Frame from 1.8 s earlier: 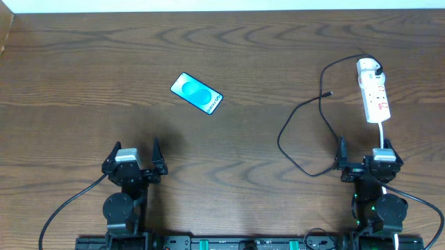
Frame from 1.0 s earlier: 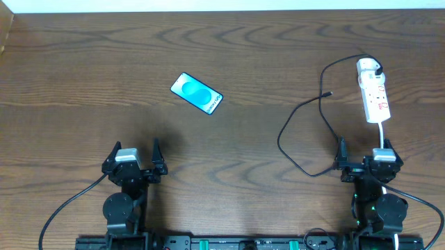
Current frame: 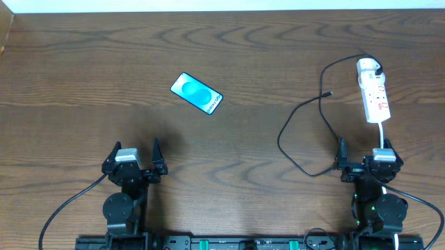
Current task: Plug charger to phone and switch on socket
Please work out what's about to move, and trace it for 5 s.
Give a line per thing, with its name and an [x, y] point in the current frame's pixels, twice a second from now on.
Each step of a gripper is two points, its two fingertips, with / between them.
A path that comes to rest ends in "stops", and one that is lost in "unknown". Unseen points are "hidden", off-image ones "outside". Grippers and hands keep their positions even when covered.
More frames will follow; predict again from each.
left gripper: [118, 142]/[156, 138] [118, 142]/[156, 138] [118, 142]/[156, 138] [118, 142]/[156, 138] [118, 142]/[156, 138] [118, 142]/[156, 138] [118, 142]/[156, 138] [118, 142]/[156, 138] [106, 136]/[148, 133] [97, 132]/[142, 129] [92, 119]/[138, 116]

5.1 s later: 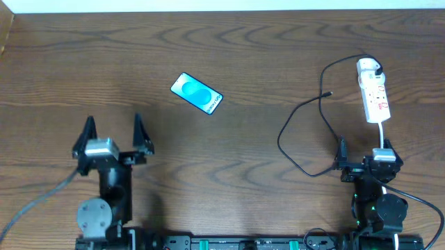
left gripper: [90, 116]/[137, 113] [85, 87]/[134, 81] [111, 81]/[159, 72] [126, 86]/[170, 72] [145, 85]/[182, 62] [157, 87]/[191, 60] [174, 90]/[204, 63] [183, 99]/[207, 73] [191, 105]/[212, 77] [194, 107]/[214, 79] [194, 106]/[213, 81]

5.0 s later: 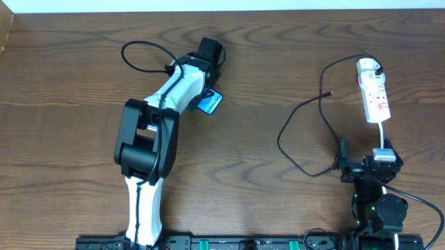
blue-screen smartphone: [197, 93] [195, 95] [196, 102] [204, 107] [204, 107] [204, 107] [204, 106] [205, 108] [206, 115] [231, 114] [248, 110]
left gripper: [194, 106]/[213, 81] [192, 106]/[208, 88] [189, 110]/[211, 96] [193, 110]/[216, 103] [188, 111]/[223, 103] [190, 110]/[221, 103] [191, 110]/[219, 102] [193, 110]/[217, 103] [193, 116]/[218, 109] [222, 121]/[242, 106] [241, 120]/[257, 98]

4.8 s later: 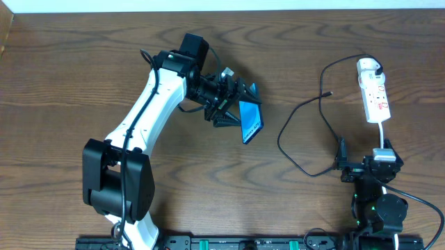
blue-screen smartphone: [250, 113] [243, 104] [234, 96] [226, 92] stops
left gripper: [243, 123]/[260, 102] [236, 115]/[253, 93] [228, 108]/[243, 83] [220, 104]/[234, 78] stops
right gripper: [342, 138]/[387, 139] [342, 138]/[387, 139] [337, 137]/[377, 139] [332, 136]/[355, 139] [339, 133]/[355, 140] [348, 118]/[378, 126] [328, 96]/[360, 98] [275, 97]/[303, 93] [238, 102]/[264, 102] [218, 96]/[236, 102] [218, 94]/[233, 101]

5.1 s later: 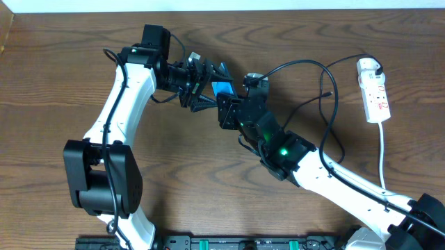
blue-screen smartphone: [225, 92] [224, 92] [238, 92] [252, 92] [257, 94] [252, 94] [239, 98] [226, 105] [217, 111] [213, 115] [211, 113]
left gripper: [220, 104]/[233, 79] [219, 106]/[233, 81] [186, 121]/[203, 98] [152, 135]/[172, 116] [153, 140]/[168, 124] [193, 127]/[199, 108] [212, 119]/[212, 97] [215, 118]/[212, 94] [212, 119]/[208, 94] [210, 119]/[210, 99] [210, 117]/[212, 101]
right gripper: [218, 94]/[233, 101] [223, 97]/[232, 102] [237, 96]/[244, 102] [252, 95]/[257, 101] [257, 97]/[262, 103] [254, 97]/[258, 103] [241, 101]/[246, 106] [227, 108]/[233, 113] [219, 113]/[225, 118] [216, 116]/[221, 121] [215, 115]/[220, 119]

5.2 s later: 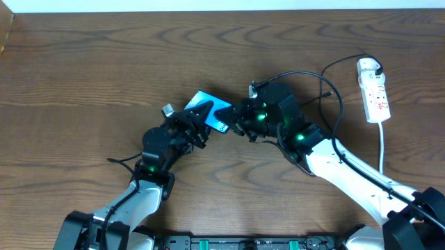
blue-screen smartphone: [210, 112] [209, 110] [215, 115] [209, 116] [217, 113] [224, 111] [232, 108] stops
black charger cable: [321, 114] [321, 114] [321, 114] [321, 114] [321, 114] [321, 114] [321, 114] [324, 117] [321, 125] stops
left gripper: [210, 116]/[213, 101] [209, 115]/[213, 101] [215, 118]/[220, 106] [208, 119]/[211, 108] [216, 116]/[219, 106] [224, 112]/[228, 103] [232, 108]/[236, 101] stops
right gripper: [214, 113]/[220, 118] [213, 112]/[219, 117] [222, 116]/[228, 121] [229, 112]/[234, 117] [250, 109]/[260, 116] [271, 106]/[285, 115] [292, 103]/[310, 114] [293, 107]/[305, 112] [273, 132]/[282, 132] [270, 117]/[281, 118] [268, 118]/[281, 119]

